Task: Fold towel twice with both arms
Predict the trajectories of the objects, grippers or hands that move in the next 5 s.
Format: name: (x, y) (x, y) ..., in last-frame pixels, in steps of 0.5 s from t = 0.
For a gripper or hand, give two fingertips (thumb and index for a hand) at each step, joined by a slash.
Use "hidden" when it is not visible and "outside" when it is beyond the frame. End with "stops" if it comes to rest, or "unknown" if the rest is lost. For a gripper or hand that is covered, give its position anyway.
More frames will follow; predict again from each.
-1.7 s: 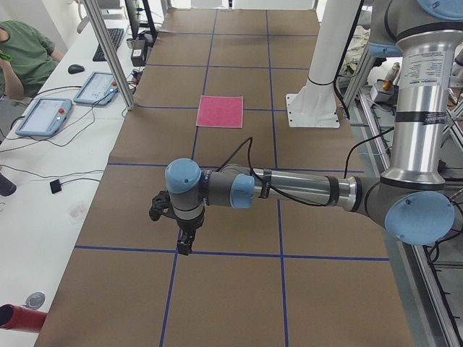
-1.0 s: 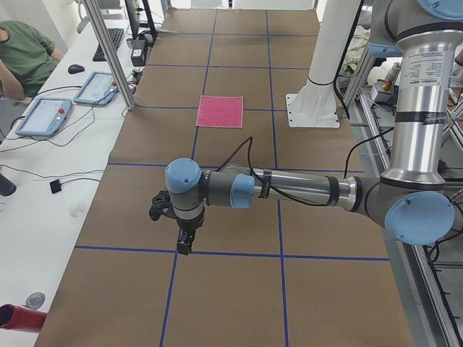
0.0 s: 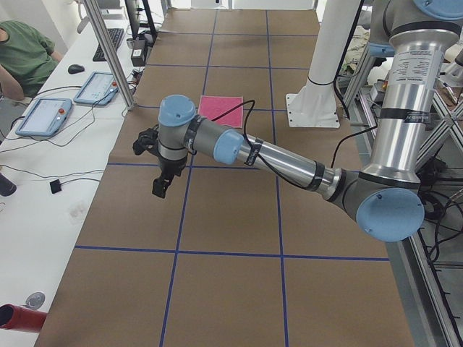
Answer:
robot's left gripper: (163, 195)/(178, 175) (183, 152)/(193, 134) (199, 135)/(203, 118) (209, 136)/(208, 120) (213, 134)/(212, 118) stops
robot's right gripper: (218, 3)/outside (206, 7)/(206, 1) (207, 28)/(209, 24) (218, 59)/(221, 56) (229, 83)/(233, 79) (234, 95)/(239, 91) (236, 98)/(241, 94) (237, 99)/(241, 95) stops

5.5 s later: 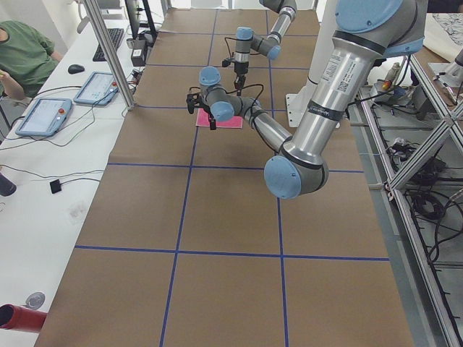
robot's left gripper: (213, 129)/(212, 114) (214, 127)/(213, 112) (223, 126)/(221, 111) (233, 125)/(230, 110) (237, 125)/(235, 112) (239, 125)/(236, 114) (239, 125)/(237, 115) (241, 125)/(239, 115) (242, 125)/(240, 115) (241, 122)/(240, 114) (241, 120)/(240, 115)
robot's right gripper: (239, 96)/(239, 96) (235, 94)/(235, 94) (234, 93)/(234, 93) (232, 91)/(232, 91) stops

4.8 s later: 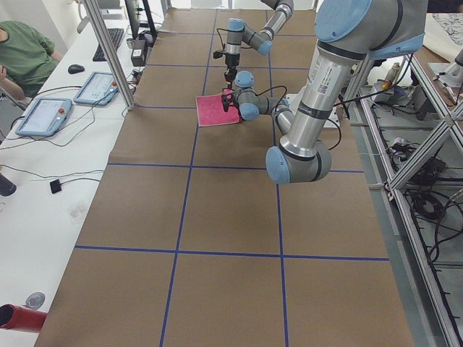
robot's left gripper: (241, 121)/(240, 114) (241, 119)/(240, 117) (241, 120)/(241, 118) (241, 119)/(241, 119) (240, 116)/(240, 116) (239, 114)/(239, 114) (242, 114)/(242, 114) (246, 111)/(246, 111) (238, 113)/(238, 113) (228, 110)/(228, 109) (221, 113)/(221, 113)

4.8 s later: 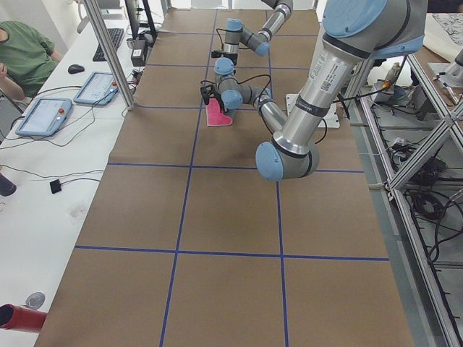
robot's left gripper: (222, 112)/(222, 112) (220, 116)/(220, 116) (219, 117)/(219, 117) (219, 116)/(219, 116) (218, 117)/(218, 117) (218, 118)/(217, 118) (217, 119)/(217, 119) (216, 120)/(216, 120) (218, 121)/(215, 114) (215, 120)/(209, 107) (206, 117)/(199, 104)
robot's right gripper: (227, 88)/(227, 88) (222, 88)/(222, 88) (219, 87)/(219, 87) (216, 88)/(216, 88) (215, 88)/(215, 88) (213, 90)/(213, 90) (213, 90)/(213, 90) (213, 90)/(213, 90) (211, 91)/(215, 90) (209, 89)/(217, 87) (210, 90)/(219, 86)

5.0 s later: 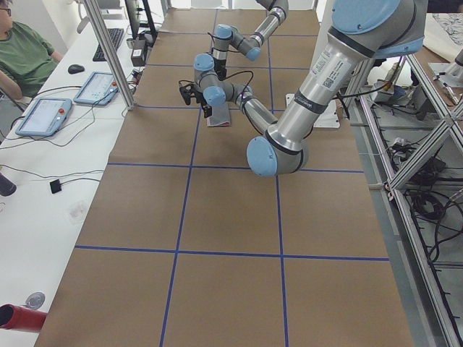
pink and grey towel: (218, 111) (218, 111) (218, 111) (218, 111) (218, 111) (218, 111) (219, 111) (222, 108) (226, 108) (235, 112) (244, 115)
robot's left gripper: (206, 117)/(199, 104) (203, 117)/(196, 103) (202, 117)/(195, 103) (202, 117)/(195, 104) (202, 117)/(195, 104) (202, 117)/(195, 104) (198, 116)/(191, 102) (197, 117)/(190, 103) (197, 117)/(190, 103) (196, 120)/(189, 106) (196, 123)/(189, 109)
robot's right gripper: (210, 90)/(219, 86) (213, 92)/(222, 88) (216, 94)/(225, 90) (217, 95)/(225, 91) (219, 96)/(223, 93) (221, 94)/(221, 94) (224, 92)/(224, 92) (228, 89)/(228, 89) (234, 88)/(234, 88) (253, 98)/(253, 98) (261, 106)/(261, 106)

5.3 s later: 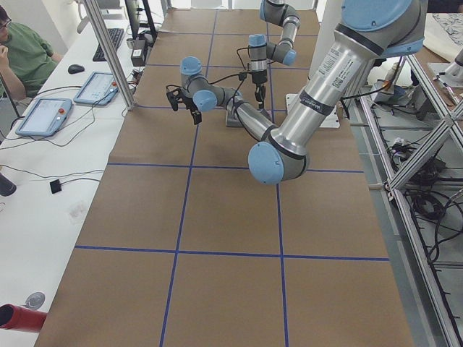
person's hand: (7, 49)/(2, 46) (18, 51)/(12, 44) (29, 53)/(23, 42) (39, 57)/(34, 48) (49, 63)/(47, 62) (58, 70)/(61, 76) stops
robot's left gripper: (196, 124)/(189, 110) (196, 125)/(189, 110) (201, 124)/(194, 109) (231, 118)/(222, 104) (258, 121)/(250, 108) (274, 125)/(267, 112) (275, 126)/(267, 114) (274, 128)/(267, 116) (273, 127)/(268, 119) (271, 125)/(268, 119) (271, 123)/(268, 119)
robot's right gripper: (261, 109)/(261, 108) (254, 105)/(258, 102) (230, 87)/(235, 84) (215, 70)/(219, 67) stops

